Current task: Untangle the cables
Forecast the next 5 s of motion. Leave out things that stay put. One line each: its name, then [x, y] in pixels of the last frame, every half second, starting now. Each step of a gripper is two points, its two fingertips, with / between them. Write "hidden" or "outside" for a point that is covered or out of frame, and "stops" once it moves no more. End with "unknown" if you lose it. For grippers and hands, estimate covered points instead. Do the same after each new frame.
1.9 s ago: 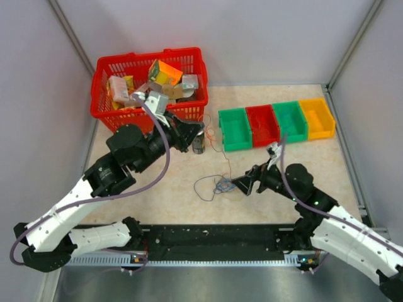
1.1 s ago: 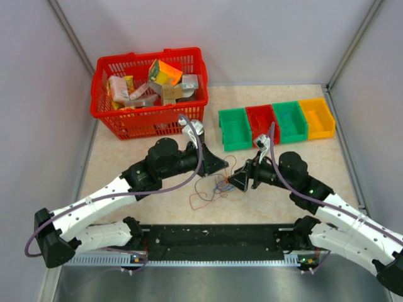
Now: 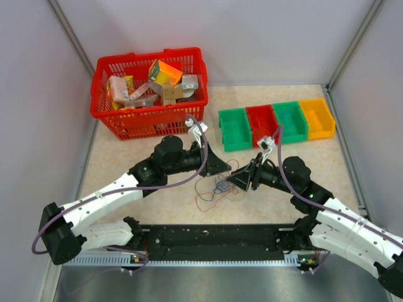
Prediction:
orange cable: [220, 189] [239, 150] [248, 122] [257, 94] [283, 74] [280, 76] [266, 87] [271, 93] [264, 118] [261, 128] [259, 129]
blue cable: [223, 186] [225, 185] [226, 184] [227, 184] [226, 185] [221, 190] [220, 194] [221, 196] [221, 195] [220, 189] [218, 183]
robot's left gripper: [230, 167]/[230, 167] [201, 151]/[213, 157] [185, 157]/[200, 163] [207, 174]/[220, 179] [224, 183]/[225, 183] [217, 187]/[217, 187] [217, 194]/[217, 194] [217, 193]/[220, 194] [219, 190]/[220, 190] [220, 181]/[220, 181] [219, 177]/[219, 177]
robot's right gripper: [226, 177]/[231, 173] [237, 148]/[237, 147] [274, 76]/[274, 76] [263, 63]/[263, 63] [279, 59]/[279, 59] [281, 49]/[281, 49] [271, 62]/[271, 62] [275, 64]/[275, 64] [269, 101]/[269, 101] [255, 127]/[261, 128] [249, 132]/[264, 132]

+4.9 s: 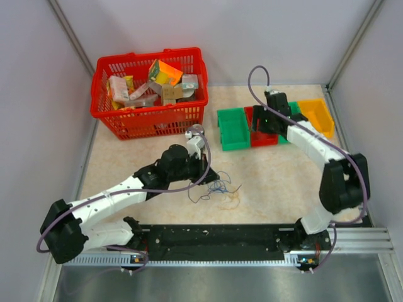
blue cable: [219, 184] [215, 175] [210, 163] [210, 156] [201, 149] [209, 159] [220, 167] [221, 169] [223, 170] [212, 162] [196, 163]
yellow cable: [230, 199] [224, 197] [217, 193] [215, 193] stops
dark purple cable: [212, 191] [205, 187] [203, 184] [205, 182] [200, 177] [204, 184] [211, 189] [211, 190] [212, 191] [217, 187] [219, 179]
robot's left gripper: [219, 177]/[219, 177] [212, 164]/[212, 164] [208, 153]/[208, 153] [205, 145]/[205, 145] [196, 138]/[196, 138] [207, 150]/[207, 150] [218, 161]/[218, 161] [222, 162]/[222, 162] [225, 163]/[225, 163] [209, 152]/[209, 152] [181, 152]/[181, 152]
robot's right gripper: [251, 129]/[265, 130] [228, 195]/[239, 191] [214, 181]/[224, 175] [216, 180]/[216, 180] [206, 184]/[213, 177] [209, 178]/[217, 167] [226, 176]/[226, 176] [227, 184]/[238, 174] [217, 188]/[224, 181] [236, 183]/[236, 183] [242, 177]/[243, 177]

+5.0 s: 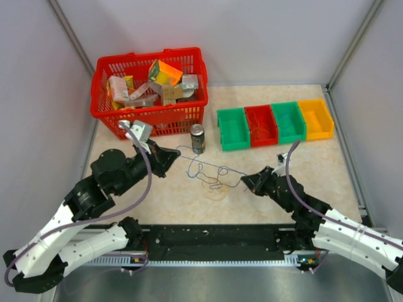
blue cable: [195, 163] [170, 142] [204, 158] [224, 166] [227, 168] [258, 121] [289, 102] [285, 117] [285, 120] stops
dark purple cable: [219, 178] [217, 188] stops
robot's left gripper: [177, 150]/[177, 150] [166, 132]/[166, 132] [208, 149]/[208, 149] [222, 159]/[222, 159] [219, 150]/[219, 150] [191, 144]/[204, 154] [197, 163]/[208, 172] [197, 165]/[208, 175] [203, 170]/[212, 177] [210, 182]/[220, 187] [213, 187]/[224, 190]
robot's right gripper: [243, 177]/[244, 177] [239, 191]/[254, 188] [232, 168]/[245, 155] [220, 177]/[231, 164] [226, 162]/[226, 162] [249, 130]/[249, 130] [286, 102]/[286, 102] [284, 110]/[284, 110] [284, 120]/[286, 121] [276, 126]/[291, 131] [234, 192]/[243, 192]

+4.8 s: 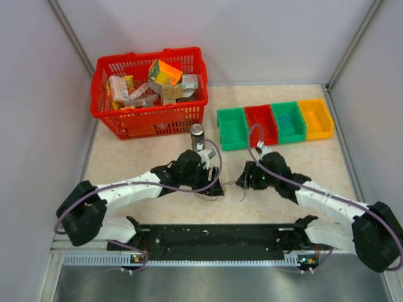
yellow cable: [214, 187] [214, 187] [213, 184] [182, 144] [187, 138] hidden hidden [234, 131] stops
dark purple cable: [218, 188] [218, 188] [217, 187] [223, 174] [225, 174] [227, 175] [228, 176] [228, 176] [228, 176] [230, 180] [228, 181]
robot's left gripper: [212, 190]/[223, 193] [204, 180]/[219, 183] [211, 180]/[211, 180] [178, 135]/[178, 135] [187, 139]/[187, 139] [228, 125]/[228, 125] [229, 121]/[231, 121] [206, 133]/[222, 137] [177, 157]/[192, 163] [171, 162]/[186, 168] [170, 162]/[185, 169]
robot's right gripper: [237, 182]/[246, 182] [229, 190]/[236, 190] [231, 191]/[238, 192] [237, 187]/[244, 188] [235, 184]/[248, 181] [263, 172]/[276, 171] [271, 176]/[284, 177] [254, 184]/[269, 184] [237, 180]/[256, 180] [210, 176]/[227, 171] [233, 184]/[233, 184]

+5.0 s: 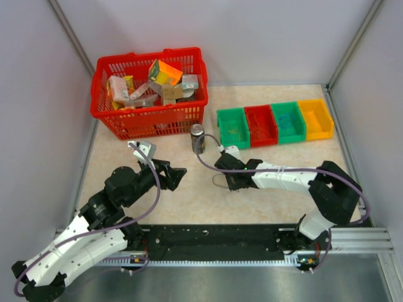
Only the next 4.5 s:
dark purple cable: [227, 181] [259, 153] [322, 105] [313, 95] [312, 102] [320, 102] [317, 116] [314, 119] stops
robot's left gripper: [170, 162]/[185, 169] [175, 166]/[190, 173] [182, 170]/[194, 177] [179, 172]/[191, 182] [178, 173]/[190, 183] [179, 174]/[191, 183] [180, 174]/[192, 184] [180, 174]/[192, 184] [182, 175]/[194, 184] [190, 172]/[203, 179]
robot's right gripper: [234, 184]/[234, 184] [269, 143]/[269, 143] [331, 87]/[331, 87] [334, 70]/[334, 70] [326, 76]/[326, 76] [344, 61]/[344, 61] [328, 90]/[328, 90] [320, 109]/[321, 109] [310, 106]/[326, 112] [261, 141]/[280, 142]

